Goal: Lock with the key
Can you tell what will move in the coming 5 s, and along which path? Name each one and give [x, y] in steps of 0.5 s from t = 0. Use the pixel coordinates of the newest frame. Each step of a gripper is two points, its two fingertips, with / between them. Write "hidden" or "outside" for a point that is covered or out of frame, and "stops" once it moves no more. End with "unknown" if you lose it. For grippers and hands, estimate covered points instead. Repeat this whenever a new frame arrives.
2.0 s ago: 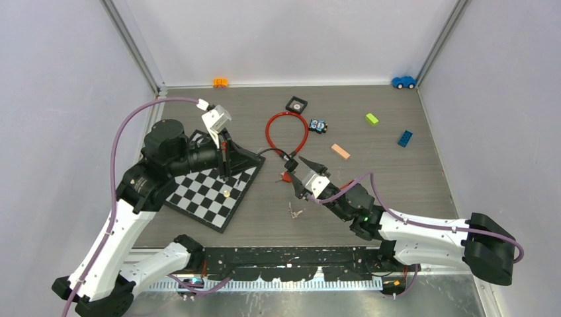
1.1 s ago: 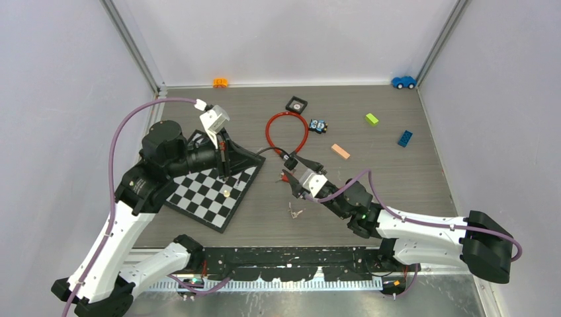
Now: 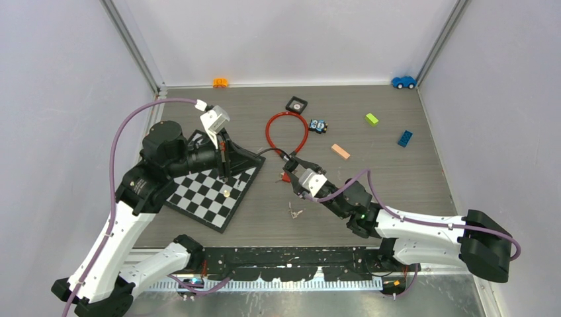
black cable lock: [277, 156] [273, 148] [269, 144] [266, 147] [262, 149] stops
robot's left gripper: [259, 160]/[260, 160] [256, 159]/[257, 160] [254, 137]/[254, 138] [258, 136]/[258, 138] [257, 144]/[257, 146] [255, 144]/[256, 145] [255, 143]/[256, 145] [256, 144]/[257, 145] [257, 147]/[257, 148] [257, 148]/[258, 149] [260, 152]/[260, 154]
robot's right gripper: [284, 166]/[292, 156] [284, 159]/[293, 149] [274, 163]/[282, 153] [260, 173]/[267, 161] [257, 167]/[265, 156] [248, 174]/[256, 162] stops

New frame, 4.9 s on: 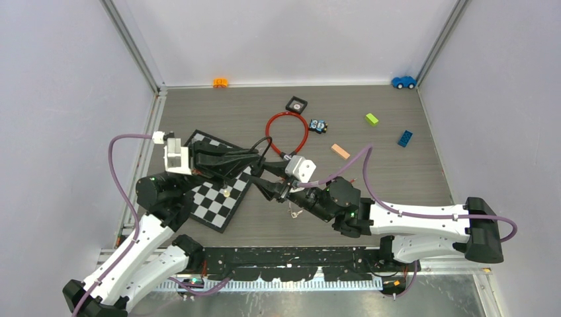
black cable lock: [259, 152] [264, 156] [268, 159] [271, 159] [274, 160] [267, 167] [256, 177] [262, 138] [330, 86] [362, 64] [372, 49]
robot's left gripper: [259, 150]/[259, 152] [263, 154]/[264, 156] [272, 160]/[272, 161] [271, 158]/[271, 160] [277, 158]/[278, 159] [276, 155]/[280, 172] [269, 148]/[278, 174] [263, 155]/[275, 177] [305, 131]/[320, 157] [334, 111]/[345, 152] [341, 109]/[347, 155]
robot's right gripper: [248, 175]/[255, 163] [251, 175]/[259, 165] [254, 177]/[262, 167] [257, 178]/[265, 169] [259, 179]/[267, 170] [263, 174]/[271, 165] [265, 173]/[274, 163] [285, 150]/[296, 145] [301, 111]/[311, 114] [302, 69]/[308, 74] [290, 67]/[295, 69]

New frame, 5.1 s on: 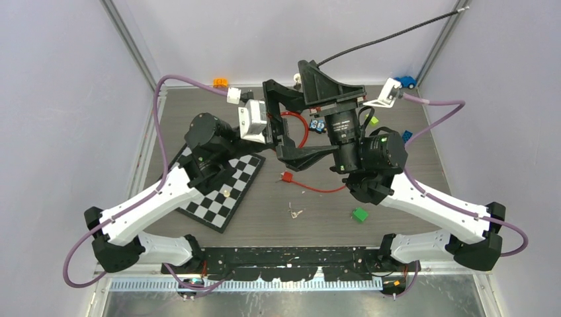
black cable lock: [370, 47] [365, 69] [355, 88] [325, 110] [296, 134] [295, 148] [297, 160] [296, 160] [294, 158] [290, 151] [287, 147]
robot's left gripper: [339, 111]/[346, 157] [338, 121]/[342, 164] [325, 148]/[331, 184] [311, 182]/[310, 219] [252, 140]/[270, 175] [233, 140]/[254, 174] [256, 158]/[269, 184] [260, 165]/[269, 181] [263, 167]/[265, 171] [272, 154]/[273, 155] [288, 144]/[288, 146]
robot's right gripper: [289, 68]/[293, 71] [296, 81]/[301, 82] [303, 110]/[311, 111] [321, 127]/[332, 126] [320, 152]/[329, 144] [321, 161]/[327, 150] [319, 164]/[324, 153] [319, 165]/[324, 153] [317, 164]/[323, 152] [299, 160]/[306, 149] [277, 167]/[282, 156]

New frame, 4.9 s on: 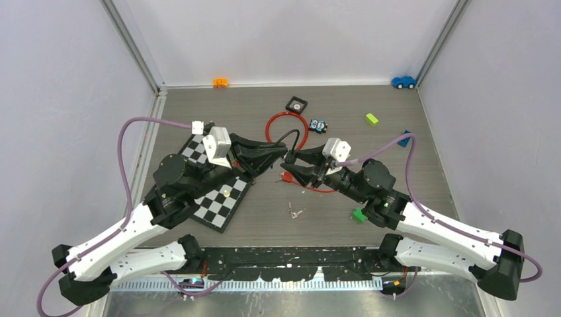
black cable lock: [287, 146] [287, 151] [287, 151] [287, 153] [287, 154] [287, 154] [290, 155] [292, 156] [291, 157] [292, 157] [298, 155]
robot's left gripper: [286, 146]/[287, 147] [294, 146]/[294, 148] [294, 151]/[295, 152] [293, 152]/[294, 154] [293, 153]/[293, 154] [293, 156]/[294, 158] [296, 157]/[297, 159] [301, 158]/[302, 159] [293, 160]/[294, 162] [298, 162]/[298, 163] [304, 157]/[305, 158]
robot's right gripper: [282, 163]/[288, 152] [271, 174]/[276, 162] [270, 174]/[275, 162] [270, 176]/[275, 164] [271, 178]/[275, 166] [271, 176]/[276, 165] [272, 176]/[278, 166] [274, 173]/[280, 164] [276, 174]/[282, 165] stops

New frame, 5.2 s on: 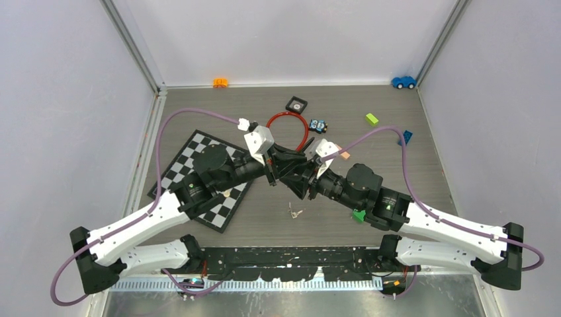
black cable lock: [301, 155] [300, 155] [300, 158] [290, 152] [291, 145] [292, 138] [293, 131] [293, 133] [284, 141] [279, 144] [278, 145]
robot's left gripper: [307, 158]/[308, 159] [302, 156]/[303, 158] [302, 161]/[303, 162] [300, 161]/[304, 169] [292, 150]/[303, 170] [287, 146]/[302, 170] [285, 165]/[300, 188] [272, 166]/[286, 191] [252, 136]/[267, 155] [263, 136]/[273, 152] [274, 143]/[279, 150]
robot's right gripper: [281, 176]/[288, 167] [285, 178]/[292, 169] [286, 179]/[293, 170] [288, 172]/[295, 164] [288, 170]/[296, 162] [291, 169]/[298, 160] [300, 151]/[308, 143] [302, 150]/[311, 141] [295, 159]/[303, 148] [289, 164]/[296, 152] [288, 164]/[295, 153]

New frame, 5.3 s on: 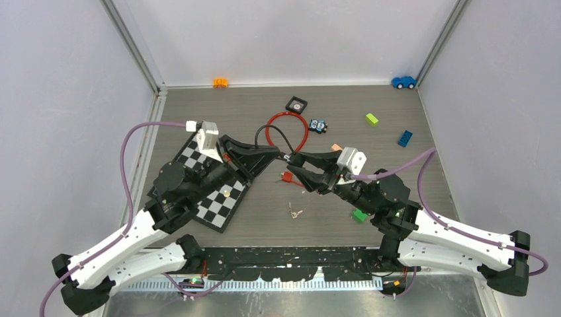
black cable lock: [278, 145] [280, 145] [281, 148] [282, 148] [283, 147] [285, 145] [285, 147] [286, 145] [292, 137] [307, 126] [319, 115]
robot's left gripper: [279, 148]/[280, 149] [286, 147]/[286, 148] [289, 149]/[290, 150] [290, 149]/[291, 150] [294, 148]/[295, 149] [298, 155]/[300, 158] [293, 151]/[303, 165] [294, 153]/[305, 172] [287, 159]/[296, 183] [278, 166]/[288, 190] [278, 147]/[293, 171]
robot's right gripper: [288, 164]/[295, 153] [283, 166]/[290, 155] [285, 170]/[292, 158] [286, 170]/[293, 159] [290, 167]/[298, 156] [291, 165]/[300, 155] [291, 167]/[299, 156] [290, 164]/[299, 153] [295, 155]/[304, 146] [301, 152]/[311, 143] [311, 134]/[318, 131]

